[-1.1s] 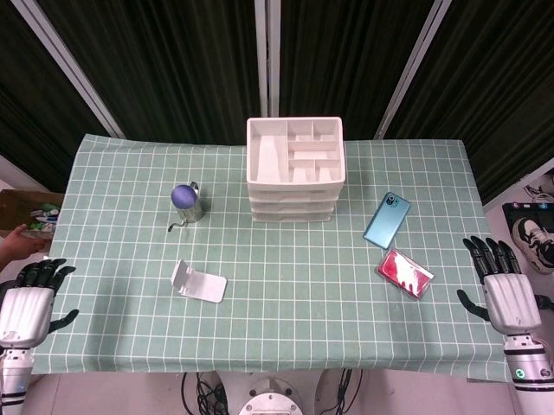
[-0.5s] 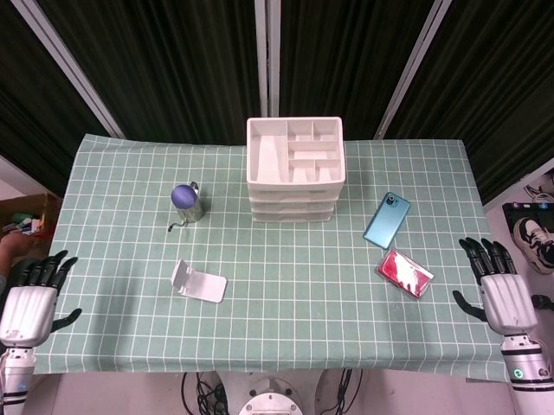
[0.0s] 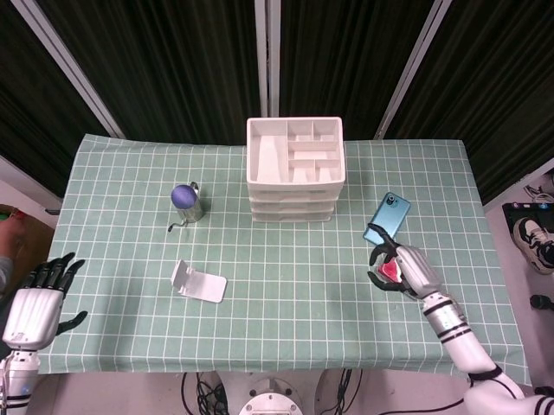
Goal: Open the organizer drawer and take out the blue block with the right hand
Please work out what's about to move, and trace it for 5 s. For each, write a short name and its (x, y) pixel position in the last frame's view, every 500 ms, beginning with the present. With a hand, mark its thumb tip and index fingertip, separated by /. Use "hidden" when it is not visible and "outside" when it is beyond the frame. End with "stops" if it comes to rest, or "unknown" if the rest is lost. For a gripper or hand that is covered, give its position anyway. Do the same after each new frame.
blue block: hidden hidden hidden hidden hidden (287, 204) (288, 206) (288, 206) (290, 224) stops
clear plastic drawer: (293, 194) (293, 194) (293, 194) (292, 193) (290, 197) (289, 203) (289, 206) (289, 206) (291, 222) stops
brown cardboard box: (19, 244) (19, 246) (22, 240) (26, 230) stops
left robot hand: (86, 313)/(84, 261) (84, 313)/(82, 261) (83, 313)/(79, 261) (81, 312)/(78, 260) (81, 313)/(77, 261) (82, 314)/(78, 262) (83, 315)/(79, 263) (81, 316)/(76, 264) stops
right robot hand: (369, 272)/(369, 225) (311, 254)/(308, 217) (291, 244)/(287, 208) (286, 241)/(278, 208) (285, 244)/(276, 212) (291, 254)/(282, 219) (302, 261)/(293, 220) (309, 246)/(301, 214) (315, 260)/(305, 238) (318, 264)/(306, 224) (312, 251)/(290, 216)
human hand: (17, 214)/(24, 219) outside outside outside outside outside (28, 237)/(42, 235) (22, 243)/(32, 245) (23, 241)/(34, 245) outside outside

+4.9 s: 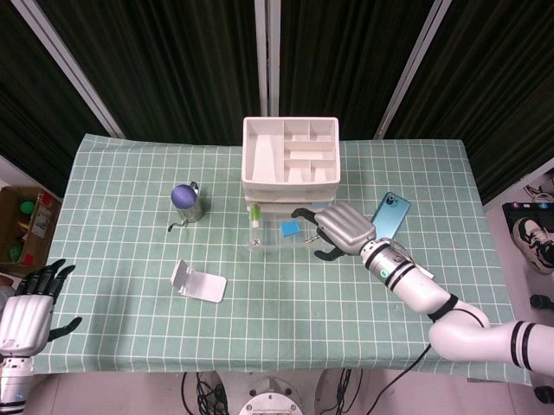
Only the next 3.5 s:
blue block: (290, 228) (290, 228) (290, 228) (288, 228) (280, 232) (280, 293) (283, 303) (283, 303)
right robot hand: (315, 253)/(292, 215) (298, 241)/(281, 217) (297, 239)/(282, 217) (292, 237)/(281, 222) (285, 239)/(274, 225) (287, 299)/(272, 288) (293, 303)/(255, 271) (391, 283)/(381, 234)

